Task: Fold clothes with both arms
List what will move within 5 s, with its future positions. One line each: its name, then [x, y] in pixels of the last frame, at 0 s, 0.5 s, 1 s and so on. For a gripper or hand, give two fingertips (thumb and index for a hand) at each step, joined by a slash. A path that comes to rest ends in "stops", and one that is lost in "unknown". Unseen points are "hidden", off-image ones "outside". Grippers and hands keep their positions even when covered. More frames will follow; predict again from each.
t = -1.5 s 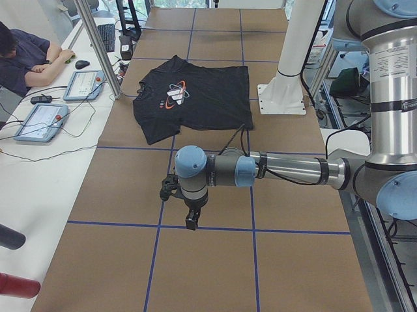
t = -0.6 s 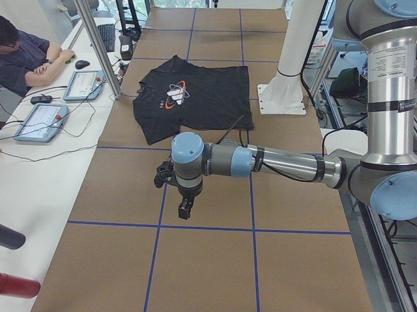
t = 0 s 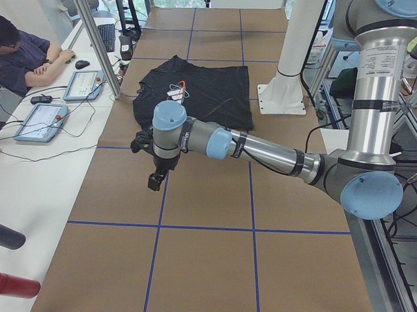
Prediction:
hand on the left: [68, 56]/[74, 55] [68, 56]/[74, 55] [68, 56]/[74, 55] [68, 56]/[74, 55] [38, 45]/[44, 43] [9, 34]/[14, 32] [10, 37]/[13, 33] [11, 40]/[11, 34] [14, 40]/[15, 33] stops
hand on the right: [37, 68]/[34, 72] [37, 68]/[34, 72] [37, 68]/[34, 72] [37, 68]/[34, 72] [38, 69]/[36, 74] [39, 70]/[38, 75] [41, 71]/[42, 77] [43, 72]/[45, 79] stops
robot's left gripper: [158, 189]/[171, 171] [137, 174]/[154, 158] [136, 169]/[151, 153] [139, 169]/[153, 153] [140, 169]/[154, 154] [140, 171]/[154, 155] [139, 175]/[154, 159] stops
robot's right gripper: [208, 7]/[206, 2] [195, 14]/[194, 9] [185, 27]/[185, 22] [178, 44]/[179, 39] [176, 53]/[176, 49] [176, 57]/[176, 53] [177, 59]/[176, 54] [176, 57]/[176, 57] [173, 56]/[173, 56] [168, 56]/[168, 56] [163, 65]/[163, 65]

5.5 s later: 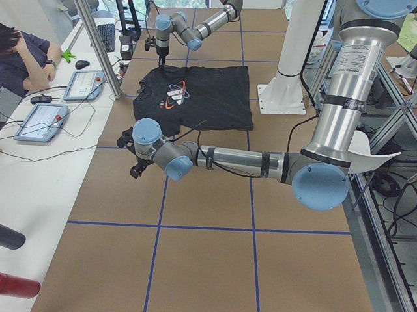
robot's left gripper: [139, 174]/[154, 158] [139, 174]/[154, 159] [138, 168]/[152, 152] [141, 149]/[152, 134] [141, 142]/[148, 127] [141, 142]/[146, 128] [144, 144]/[149, 130] [146, 144]/[150, 134] [146, 144]/[149, 136] stops
robot's right gripper: [163, 72]/[163, 72] [164, 75]/[165, 75] [161, 76]/[163, 70] [161, 67]/[163, 59] [170, 49]/[171, 42] [180, 33]/[179, 27] stops

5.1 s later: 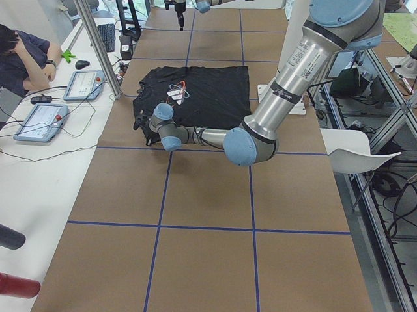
hand on the left: [13, 42]/[13, 34] [13, 42]/[13, 34] [13, 42]/[13, 34] [13, 42]/[13, 33] [13, 42]/[13, 33] [12, 41]/[12, 33] [9, 40]/[10, 31] [5, 38]/[8, 30] [3, 39]/[7, 31] [2, 41]/[5, 33] [1, 43]/[4, 34]
robot's left gripper: [147, 144]/[149, 139] [148, 143]/[149, 140] [149, 136]/[149, 136] [148, 116]/[148, 116] [159, 100]/[159, 100] [161, 96]/[161, 96] [160, 98]/[160, 93] [166, 100]/[166, 87] [180, 109]/[180, 94] [206, 120]/[206, 105] [234, 122]/[233, 107]
robot's right gripper: [181, 31]/[180, 24] [181, 31]/[180, 24] [181, 31]/[180, 24] [181, 31]/[180, 24] [181, 31]/[180, 24] [181, 31]/[180, 25] [181, 31]/[180, 25] [182, 32]/[182, 26] [197, 37]/[197, 32] [216, 45]/[216, 40] [232, 52]/[233, 47]

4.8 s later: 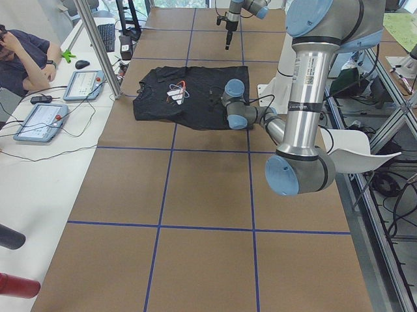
hand on the left: [1, 42]/[4, 34] [1, 44]/[4, 36] [1, 46]/[4, 38] [2, 46]/[5, 38] [5, 42]/[8, 34] [7, 40]/[10, 32] [5, 40]/[10, 34] [3, 41]/[10, 35] [5, 43]/[12, 40] [7, 45]/[16, 44] [18, 47]/[25, 49]
robot's left gripper: [225, 121]/[225, 106] [247, 126]/[245, 112] [251, 131]/[249, 117] [250, 129]/[249, 121] [250, 130]/[249, 122] [250, 127]/[249, 125] [250, 125]/[250, 125] [250, 124]/[249, 123] [248, 122]/[248, 121] stops
robot's right gripper: [227, 50]/[228, 45] [238, 54]/[239, 49] [239, 54]/[239, 49] [239, 54]/[239, 49] [239, 54]/[239, 49] [239, 54]/[240, 49] [239, 54]/[240, 49] [240, 56]/[241, 51] [240, 63]/[241, 58] [244, 67]/[244, 62] [246, 68]/[246, 64]

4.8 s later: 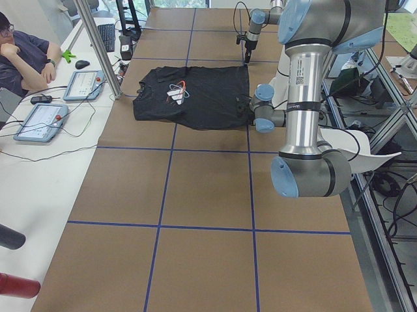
black printed T-shirt: [194, 96] [194, 96] [194, 96] [194, 95] [195, 95] [198, 94] [206, 91] [213, 90] [207, 91] [200, 93] [197, 93]
hand on the left: [9, 46]/[18, 47] [34, 49]/[38, 53] [50, 51]/[53, 57] [50, 51]/[54, 56] [51, 50]/[56, 55] [51, 50]/[57, 55] [51, 51]/[56, 57] stops
robot's left gripper: [248, 120]/[248, 120] [248, 120]/[248, 120] [248, 120]/[248, 119] [248, 120]/[248, 119] [249, 119]/[248, 118] [254, 107]/[253, 106] [266, 94]/[266, 94] [274, 90]/[274, 89] [252, 90]/[252, 90] [222, 86]/[222, 86] [204, 84]/[204, 84]
robot's right gripper: [245, 67]/[245, 63] [247, 68]/[247, 65] [249, 69]/[248, 66] [249, 68]/[249, 67] [248, 66]/[248, 66] [250, 61]/[250, 61] [262, 48]/[262, 48] [264, 41]/[264, 41] [246, 40]/[246, 40] [229, 43]/[229, 42] [215, 43]/[215, 43]

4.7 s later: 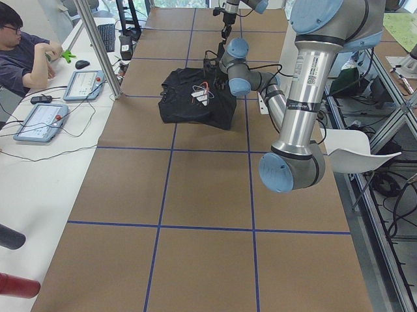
robot's left gripper: [214, 84]/[214, 84] [198, 85]/[198, 84] [186, 93]/[185, 92] [177, 103]/[177, 103] [171, 107]/[171, 107] [167, 113]/[167, 113] [164, 115]/[164, 114] [164, 116]/[164, 116] [163, 118]/[163, 117] [161, 119]/[161, 115] [163, 119]/[167, 106]
robot's right gripper: [222, 45]/[222, 45] [211, 42]/[211, 42] [198, 46]/[198, 46] [189, 51]/[189, 51] [182, 50]/[182, 50] [180, 52]/[180, 52] [177, 57]/[177, 57] [177, 58]/[177, 58] [178, 60]/[178, 60] [178, 60]/[178, 60] [174, 57]/[178, 52]

